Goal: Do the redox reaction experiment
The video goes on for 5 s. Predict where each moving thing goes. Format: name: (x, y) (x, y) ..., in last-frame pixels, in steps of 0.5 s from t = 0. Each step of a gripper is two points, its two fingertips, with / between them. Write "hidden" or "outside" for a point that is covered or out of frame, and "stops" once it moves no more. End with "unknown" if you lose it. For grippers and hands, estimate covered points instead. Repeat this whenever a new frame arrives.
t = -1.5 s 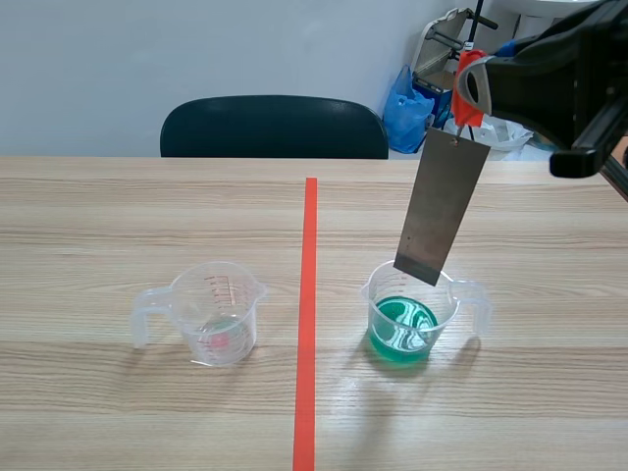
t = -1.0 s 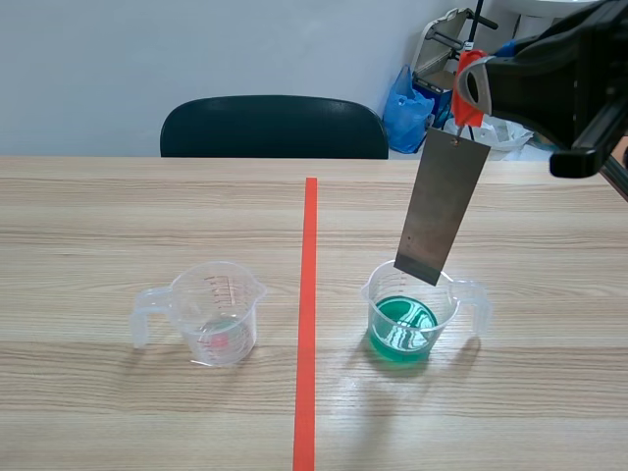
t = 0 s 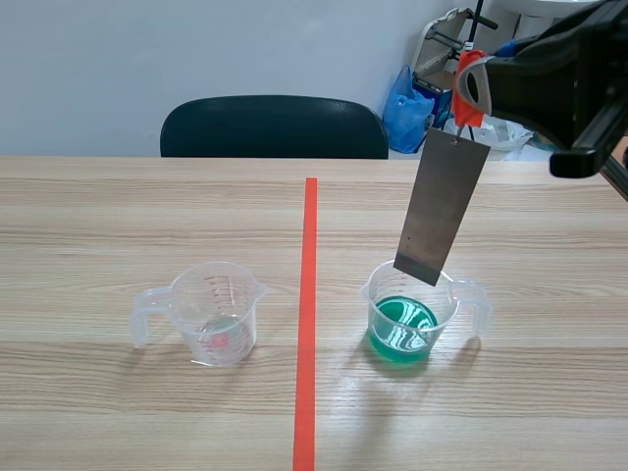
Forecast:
robot's left gripper: outside outside outside outside (106, 252)/(106, 252) (295, 234)/(295, 234) (363, 223)/(363, 223) (381, 221)/(381, 221) (380, 220)/(380, 220) (193, 205)/(193, 205) outside

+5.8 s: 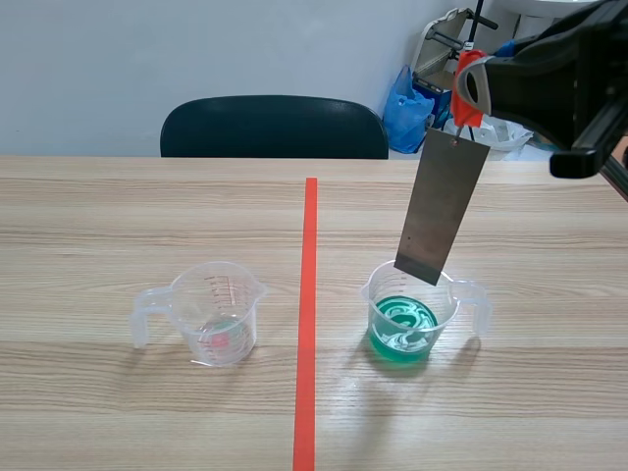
metal strip with red-taped handle: (446, 193) (446, 193) (446, 193) (446, 193) (446, 193) (446, 193) (446, 193) (446, 193) (444, 192) (438, 183) (408, 167)
robot's right gripper: (476, 79)/(478, 78) (476, 79)/(478, 78) (476, 79)/(478, 78) (476, 79)/(478, 78) (476, 79)/(478, 78) (476, 79)/(478, 78) (476, 79)/(478, 77) (476, 79)/(478, 77) (476, 79)/(478, 77) (476, 78)/(478, 77) (437, 45)/(438, 43)

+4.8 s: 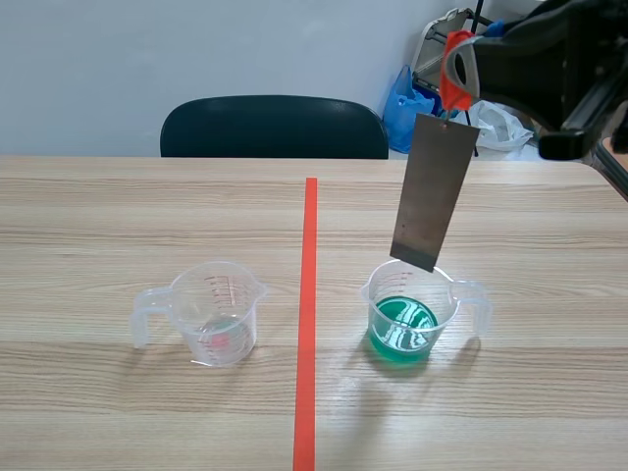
metal strip with red-taped handle: (435, 178) (369, 151) (290, 160) (212, 168) (197, 181) (197, 191) stops
robot's right gripper: (461, 58)/(463, 57) (386, 24)/(387, 23) outside (187, 48)/(189, 46) (145, 70)/(147, 69) (166, 85)/(167, 83) stops

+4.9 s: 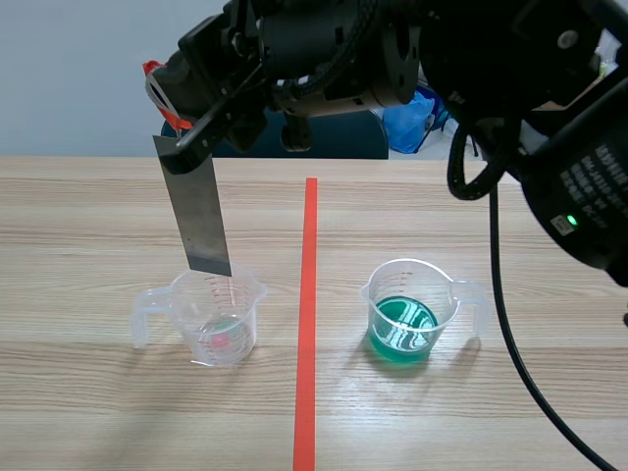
metal strip with red-taped handle: (195, 192) (195, 192) (196, 194) (196, 194) (201, 203) (204, 247) (207, 271) (209, 276) (206, 292) (203, 321) (205, 331)
robot's right gripper: (166, 85)/(167, 83) (166, 85)/(167, 83) (166, 85)/(168, 84) (167, 88)/(168, 86) (174, 96)/(176, 95) (174, 174)/(175, 173) (183, 195)/(184, 194) (183, 213)/(184, 212) (185, 216)/(187, 214) (155, 310)/(193, 211) (168, 312)/(205, 215)

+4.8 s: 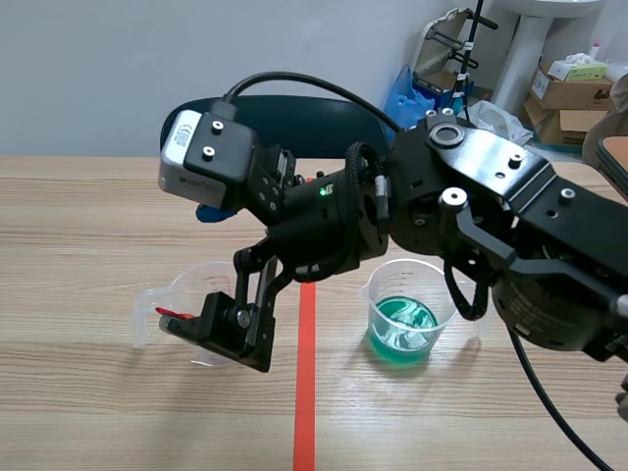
robot's right gripper: (171, 312)/(206, 215) (168, 312)/(205, 215) (168, 312)/(205, 215) (166, 311)/(203, 213) (166, 311)/(203, 213) (166, 311)/(203, 213) (166, 311)/(203, 213) (166, 311)/(203, 213) (166, 311)/(203, 213) (131, 344)/(178, 236) (197, 224)/(274, 143)

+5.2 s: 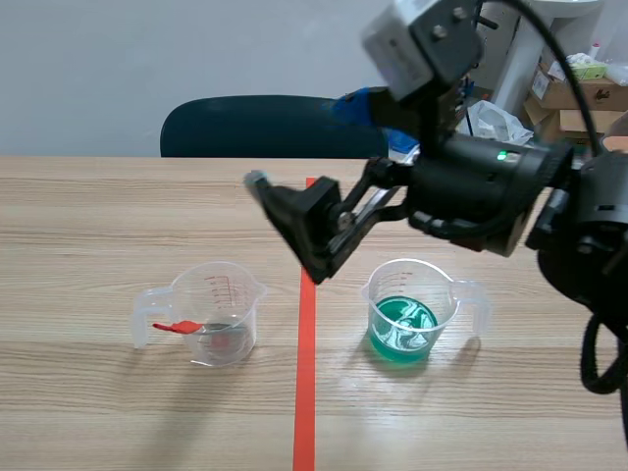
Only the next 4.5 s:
robot's left gripper: outside outside outside outside outside/(7, 239) outside/(7, 239) outside/(7, 239) outside stops
robot's right gripper: (279, 171)/(359, 109) (357, 179)/(455, 119) (378, 213)/(483, 151) (378, 212)/(483, 150) (380, 225)/(483, 161) stops

